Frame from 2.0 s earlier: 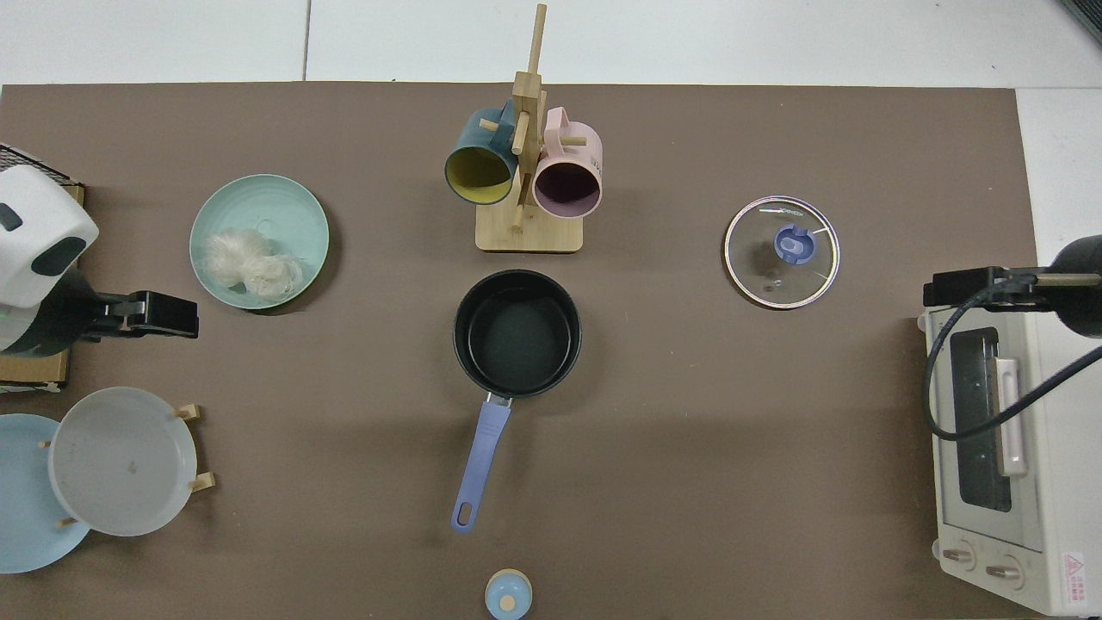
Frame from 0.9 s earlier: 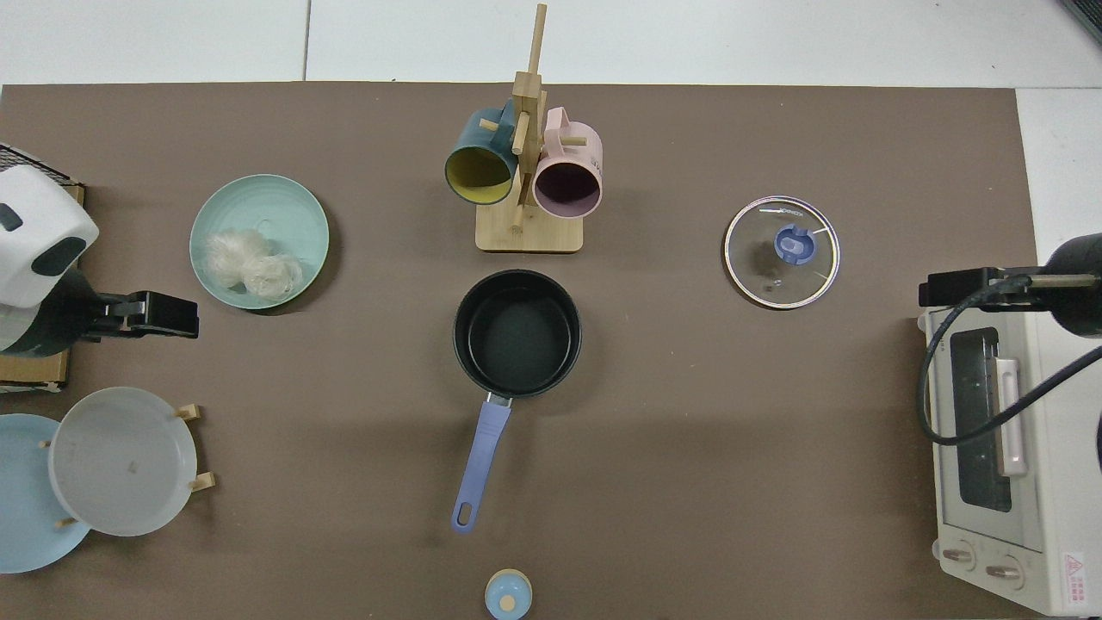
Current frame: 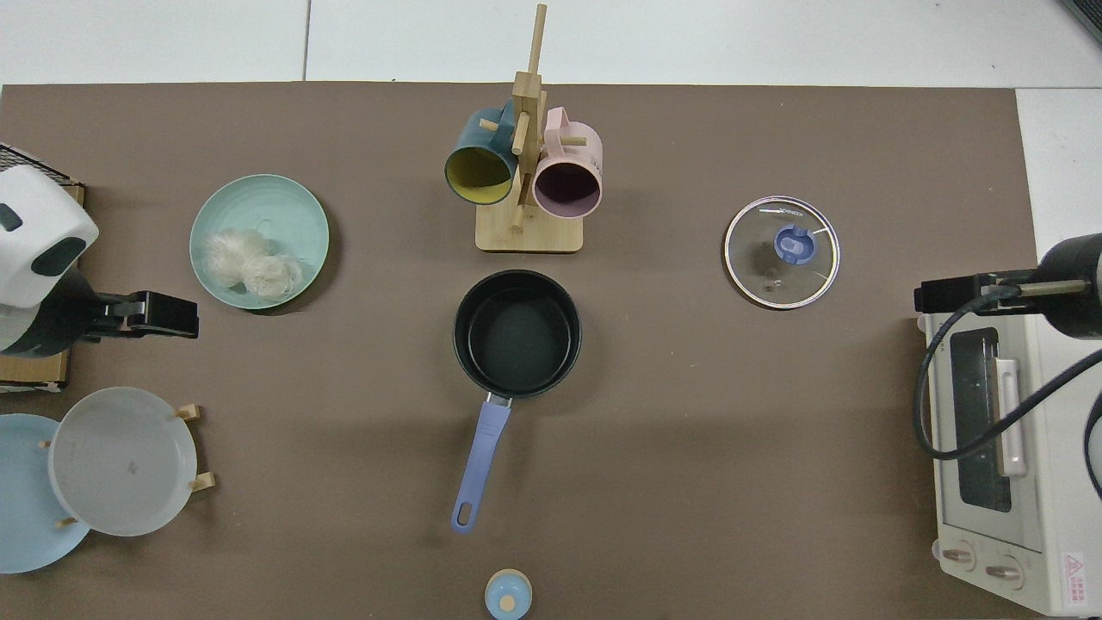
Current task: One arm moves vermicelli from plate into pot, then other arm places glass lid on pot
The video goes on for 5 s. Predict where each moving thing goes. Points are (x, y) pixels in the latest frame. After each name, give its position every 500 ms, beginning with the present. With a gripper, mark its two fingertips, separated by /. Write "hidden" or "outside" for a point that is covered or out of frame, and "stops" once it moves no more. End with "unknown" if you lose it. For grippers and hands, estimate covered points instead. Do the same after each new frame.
white vermicelli bundle: (251, 263) (251, 263) (251, 263) (251, 263) (251, 263) (253, 264) (264, 256) (347, 269) (470, 322) (528, 359) (537, 361)
glass lid with blue knob: (782, 251) (782, 251) (782, 251) (782, 251) (782, 251) (782, 251) (782, 251) (785, 246) (800, 237) (823, 232) (836, 232)
robot's left gripper: (192, 329)/(101, 334) (192, 329)/(101, 334) (180, 309)/(89, 322) (198, 221)/(146, 274) (242, 229)/(220, 287) (252, 234)/(234, 282) (260, 233)/(247, 255) (322, 231)/(302, 253) (480, 292)/(458, 311) (528, 329)/(506, 346) (531, 326)/(511, 342)
robot's right gripper: (1014, 299)/(924, 301) (992, 275)/(906, 277) (923, 236)/(848, 239) (865, 225)/(799, 229) (825, 231)/(764, 236) (819, 238)/(761, 243) (810, 244)/(765, 248) (800, 241)/(772, 243) (825, 220)/(795, 223) (846, 221)/(814, 225) (860, 225)/(826, 229)

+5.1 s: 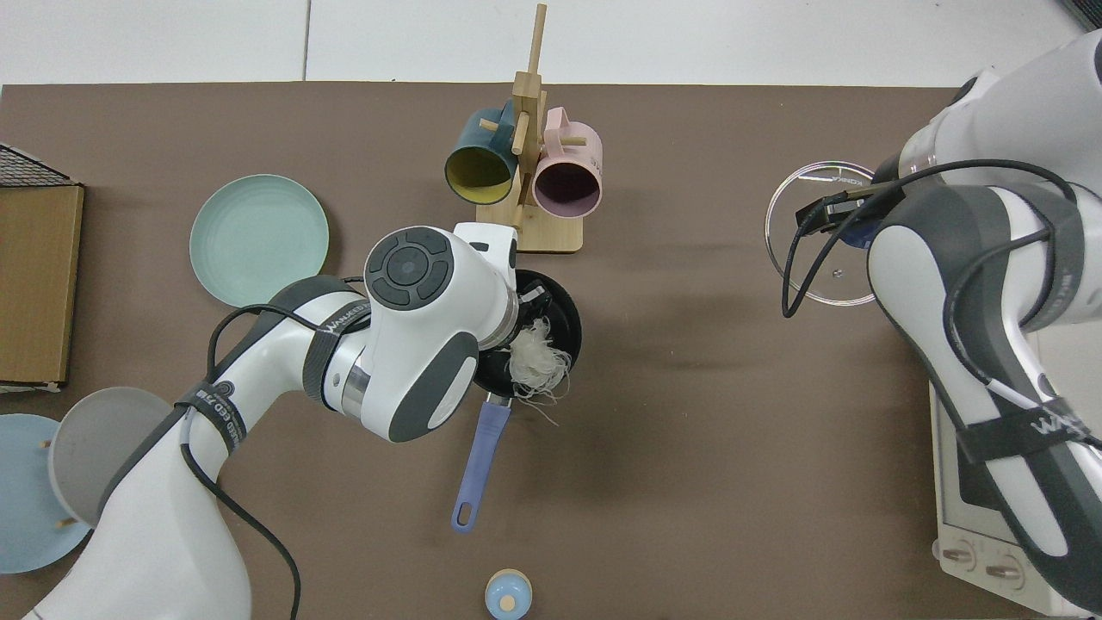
white vermicelli bundle: (537, 360) (514, 348) (510, 341) (510, 341) hidden hidden hidden hidden hidden hidden hidden
glass lid with blue knob: (837, 232) (815, 239) (733, 266) (619, 301) (528, 330) (519, 332) stops
robot's left gripper: (530, 326)/(510, 341) (513, 309)/(469, 338) (390, 265)/(318, 299) (197, 285)/(107, 307) (151, 302)/(57, 317) (186, 285)/(100, 300) (172, 288)/(84, 304) stops
robot's right gripper: (858, 225)/(825, 229) (836, 230)/(803, 235) (754, 257)/(720, 260) (640, 298)/(604, 297) (558, 331)/(524, 326) (539, 331)/(509, 325) (537, 324)/(506, 318) (534, 326)/(504, 321) (535, 327)/(505, 321) (536, 327)/(506, 321) (543, 319)/(475, 306)

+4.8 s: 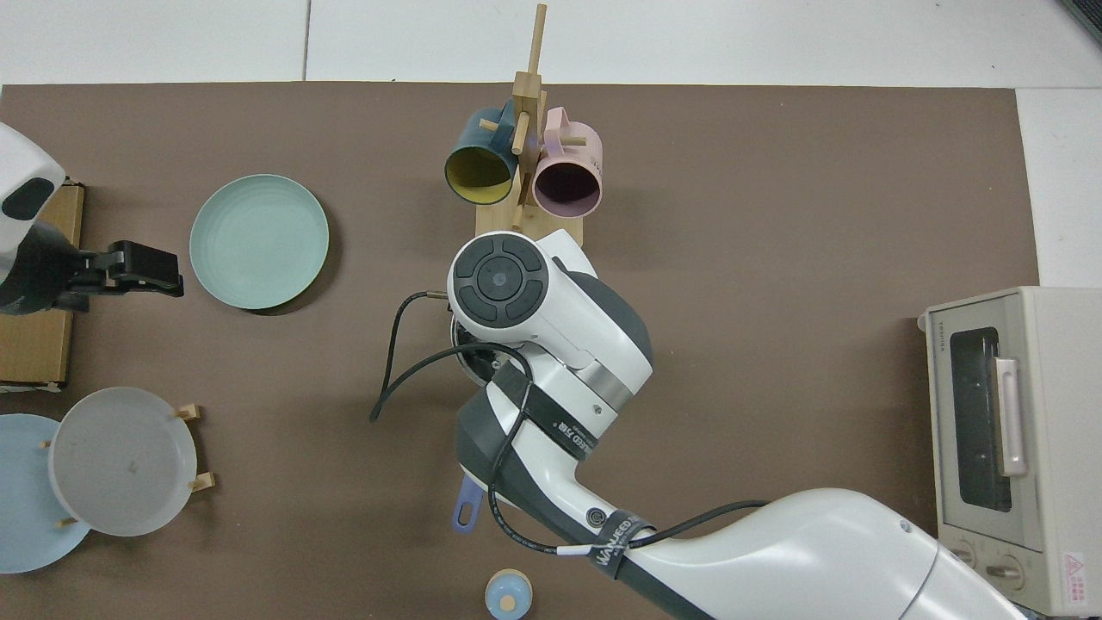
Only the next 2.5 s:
robot's right gripper: (543, 322)/(489, 312) (549, 318)/(475, 305) (640, 282)/(558, 279) (803, 219)/(722, 222) (909, 229)/(823, 236) (1002, 255)/(913, 260)

